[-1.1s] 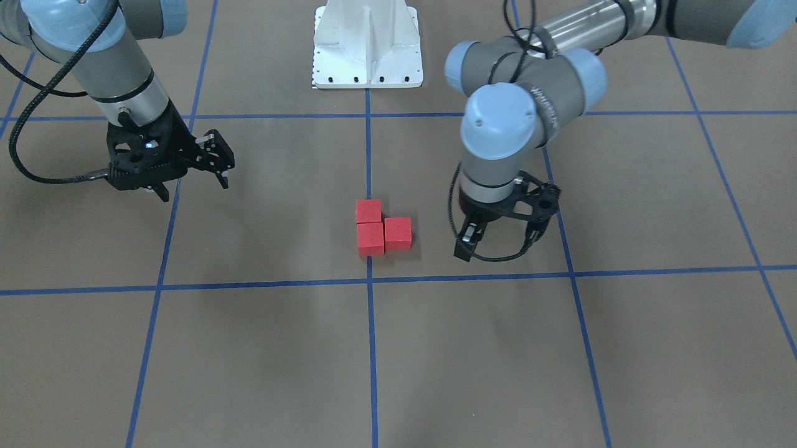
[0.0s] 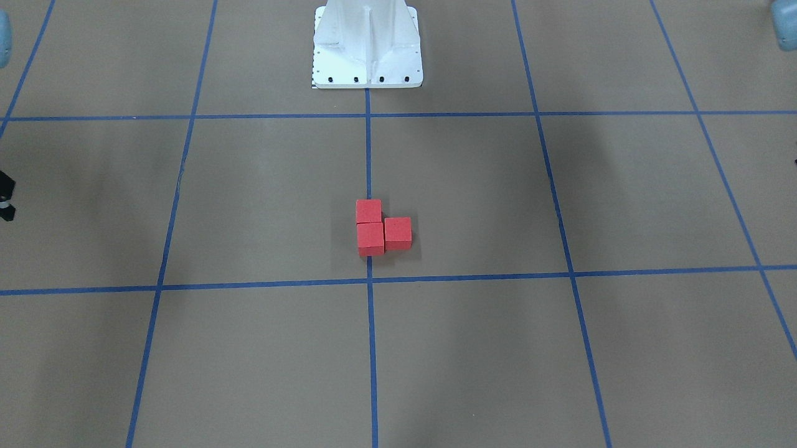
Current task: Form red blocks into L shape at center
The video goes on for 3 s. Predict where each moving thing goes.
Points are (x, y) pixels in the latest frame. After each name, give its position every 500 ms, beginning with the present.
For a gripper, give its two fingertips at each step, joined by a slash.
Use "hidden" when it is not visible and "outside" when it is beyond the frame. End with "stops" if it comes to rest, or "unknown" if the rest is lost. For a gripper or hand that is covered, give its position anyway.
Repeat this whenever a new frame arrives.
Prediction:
robot's right gripper: (12, 216)/outside outside outside outside outside stops

